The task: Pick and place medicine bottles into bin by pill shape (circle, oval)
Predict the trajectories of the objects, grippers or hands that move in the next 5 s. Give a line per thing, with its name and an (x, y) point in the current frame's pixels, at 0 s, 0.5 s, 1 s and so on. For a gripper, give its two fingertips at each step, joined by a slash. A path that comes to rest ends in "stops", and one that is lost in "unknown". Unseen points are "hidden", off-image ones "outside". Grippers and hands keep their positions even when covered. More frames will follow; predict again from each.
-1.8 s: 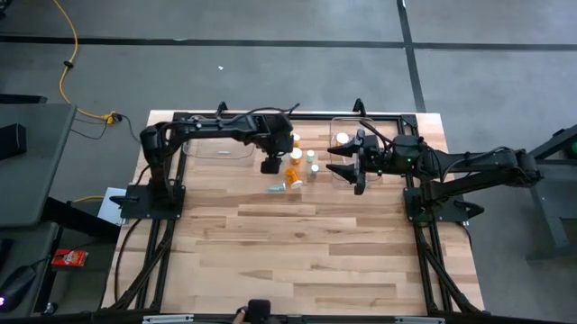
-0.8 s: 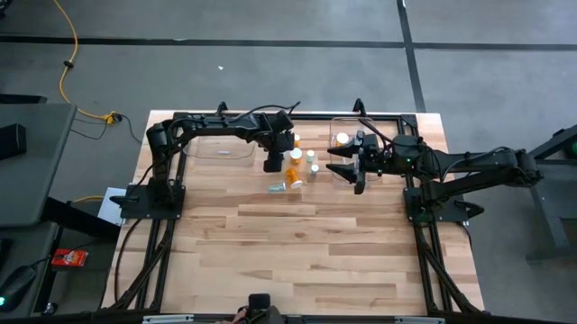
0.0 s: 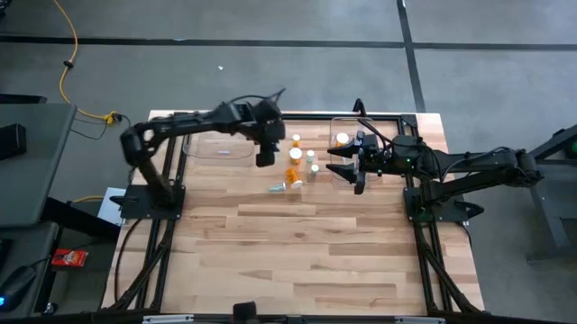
teal pill bottle with white cap: hidden (261, 152) (256, 157) hidden hidden hidden hidden (218, 134) stops
robot's left gripper: (277, 144)/(277, 149) (257, 146)/(256, 152) (249, 150)/(250, 156) (240, 127)/(242, 133) (211, 127)/(215, 131) (212, 127)/(217, 130) (213, 136)/(218, 137) (214, 129)/(220, 129) (214, 128)/(221, 129) (215, 127)/(224, 129) (218, 101)/(228, 102)

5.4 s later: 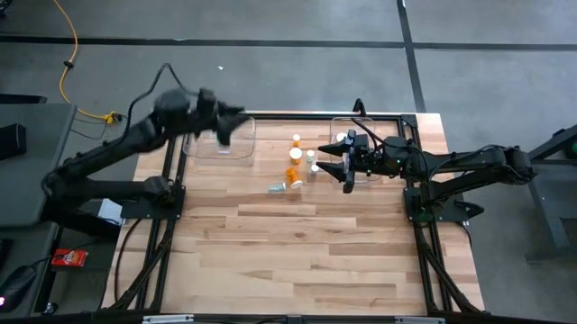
teal pill bottle with white cap: (310, 157) (310, 157) (310, 157) hidden hidden hidden hidden (310, 157) (310, 157) hidden (289, 183)
robot's left gripper: (246, 111)/(249, 118) (246, 150)/(246, 160) (246, 148)/(246, 159) (246, 149)/(246, 159) (246, 149)/(246, 159) (246, 147)/(246, 157) (246, 147)/(246, 157) (246, 147)/(246, 157) (246, 147)/(246, 157) (251, 154)/(251, 164) (277, 176)/(277, 187)
robot's right gripper: (316, 163)/(317, 149) (316, 163)/(317, 149) (313, 160)/(317, 149) (308, 152)/(319, 144) (308, 155)/(318, 147) (307, 157)/(316, 149) (305, 157)/(314, 150) (304, 159)/(314, 152) (307, 157)/(311, 154) (299, 159)/(302, 155) (290, 186)/(292, 181)

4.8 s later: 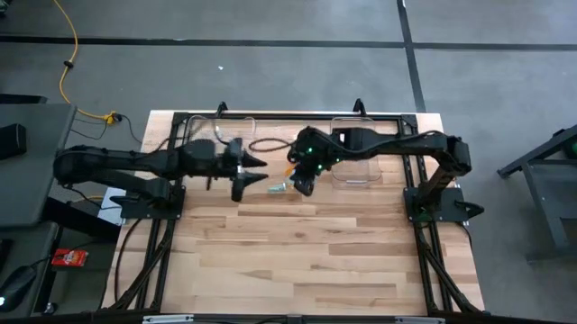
teal pill bottle with white cap: (291, 179) (286, 187) (278, 187) (278, 188) (279, 188) (279, 187) (281, 185) (269, 155) (259, 154) (252, 161) (253, 160)
robot's left gripper: (268, 166)/(269, 177) (286, 183)/(285, 199) (290, 185)/(290, 202) (290, 190)/(290, 200) (290, 192)/(290, 197) (290, 193)/(290, 197) (288, 188)/(288, 193) (283, 156)/(283, 161) (276, 154)/(276, 158) (270, 163)/(269, 167) (268, 154)/(268, 158)
robot's right gripper: (291, 179)/(293, 174) (290, 189)/(291, 183) (281, 190)/(281, 184) (280, 189)/(281, 183) (280, 189)/(281, 184) (280, 190)/(281, 182) (288, 178)/(288, 165) (280, 173)/(280, 160) (278, 176)/(278, 162) (271, 180)/(271, 167) (259, 182)/(259, 174)

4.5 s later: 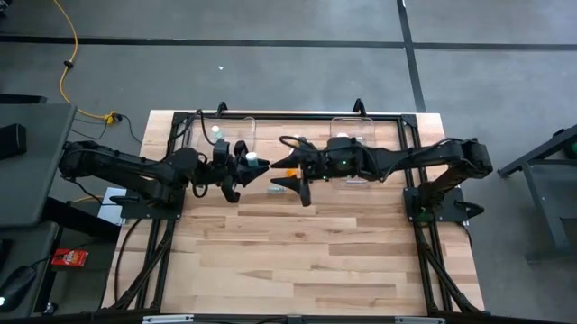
teal pill bottle with white cap: (252, 161) (253, 160) (253, 160) (256, 160) (267, 164) (274, 167) (274, 167) (275, 165) (279, 160) (276, 172) (272, 179)
robot's left gripper: (270, 163)/(269, 167) (268, 154)/(268, 158) (267, 152)/(265, 155) (272, 163)/(271, 167) (288, 167)/(288, 172) (289, 168)/(290, 172) (290, 168)/(290, 173) (290, 167)/(290, 172) (286, 168)/(287, 174) (255, 150)/(256, 163) (258, 161)/(259, 173)
robot's right gripper: (271, 180)/(271, 167) (259, 182)/(259, 174) (261, 172)/(259, 168) (278, 158)/(279, 149) (272, 168)/(273, 158) (272, 168)/(273, 158) (269, 168)/(270, 158) (269, 165)/(270, 160) (274, 158)/(275, 153) (276, 164)/(277, 159) (265, 180)/(266, 175)

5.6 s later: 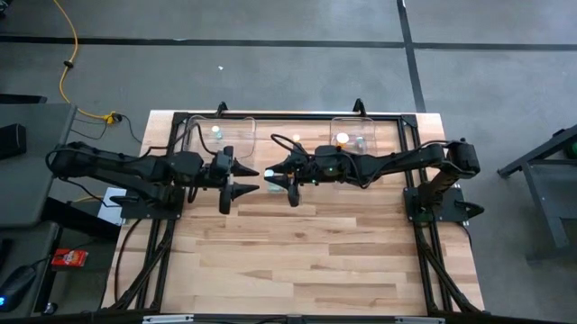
robot's left gripper: (259, 175)/(259, 187) (259, 179)/(259, 189) (263, 179)/(264, 189) (265, 178)/(266, 189) (270, 176)/(271, 188) (266, 167)/(267, 178) (273, 167)/(273, 178) (273, 166)/(273, 176) stops
robot's right gripper: (265, 177)/(266, 171) (263, 176)/(264, 170) (263, 175)/(264, 170) (263, 175)/(264, 170) (263, 175)/(263, 169) (262, 175)/(263, 169) (262, 174)/(262, 169) (262, 175)/(262, 169) (262, 174)/(262, 169) (262, 176)/(262, 169) (266, 170)/(267, 159)

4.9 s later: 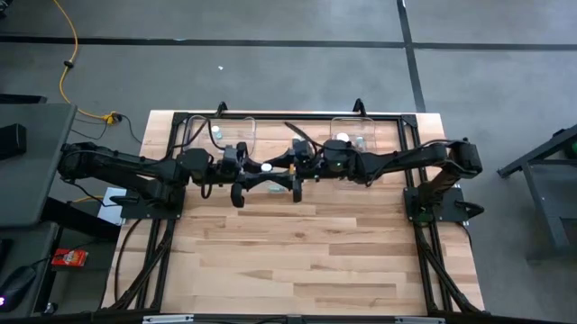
teal pill bottle with white cap: (267, 172) (261, 165) (261, 164) (264, 165) (265, 167) (265, 167) (269, 169) (277, 183) (280, 189) stops
robot's left gripper: (273, 169)/(272, 174) (267, 160)/(267, 165) (268, 160)/(267, 165) (272, 162)/(272, 167) (272, 164)/(272, 169) (272, 163)/(272, 168) (268, 168)/(266, 178) (269, 173)/(269, 186) (277, 178)/(277, 192) (278, 179)/(278, 190) (278, 184)/(277, 190)
robot's right gripper: (263, 176)/(264, 165) (276, 179)/(277, 166) (262, 179)/(263, 168) (263, 179)/(263, 169) (263, 177)/(263, 171) (263, 177)/(263, 172) (266, 174)/(267, 169) (277, 191)/(277, 187) (280, 196)/(280, 191) stops

